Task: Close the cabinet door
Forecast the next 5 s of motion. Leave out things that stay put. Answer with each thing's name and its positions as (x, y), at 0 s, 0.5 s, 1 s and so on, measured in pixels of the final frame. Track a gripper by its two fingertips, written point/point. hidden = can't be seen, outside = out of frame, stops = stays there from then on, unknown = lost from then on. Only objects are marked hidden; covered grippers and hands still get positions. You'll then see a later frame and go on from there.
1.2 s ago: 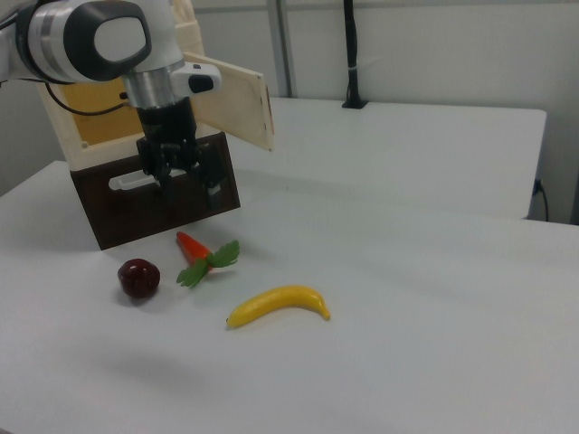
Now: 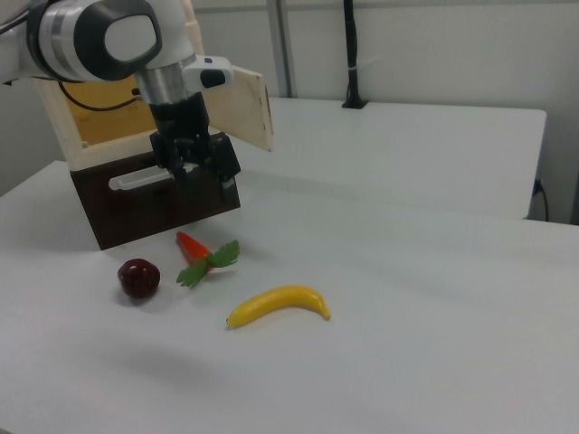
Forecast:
cream cabinet door: (229, 99) (229, 99) (229, 99) (229, 99) (229, 99) (229, 99) (225, 101) (208, 107) (192, 113) (167, 112) (138, 108)
gripper: (238, 198)/(199, 192) (239, 201)/(208, 196) (228, 206)/(227, 206) (243, 151)/(242, 151) (265, 71)/(264, 71) (269, 56)/(269, 56) (265, 62)/(264, 62) (251, 71)/(251, 71) (221, 87)/(221, 87) (154, 84)/(153, 84) (103, 85)/(103, 85)

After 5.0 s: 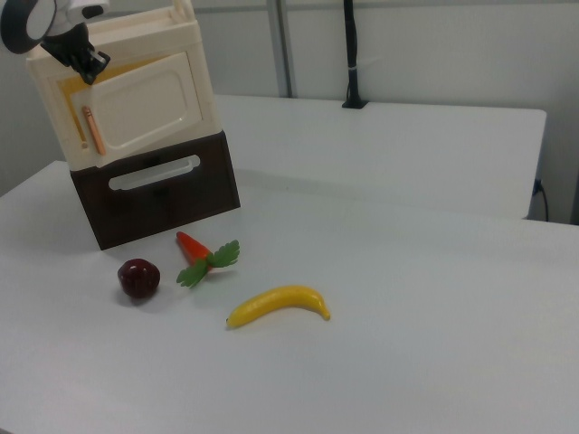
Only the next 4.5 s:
gripper: (104, 85)/(104, 85) (99, 83)/(99, 83) (111, 103)/(110, 103) (96, 102)/(96, 102) (100, 90)/(99, 90) (108, 102)/(108, 101) (169, 154)/(169, 154) (190, 193)/(190, 193) (203, 191)/(197, 189) (211, 190)/(176, 184)

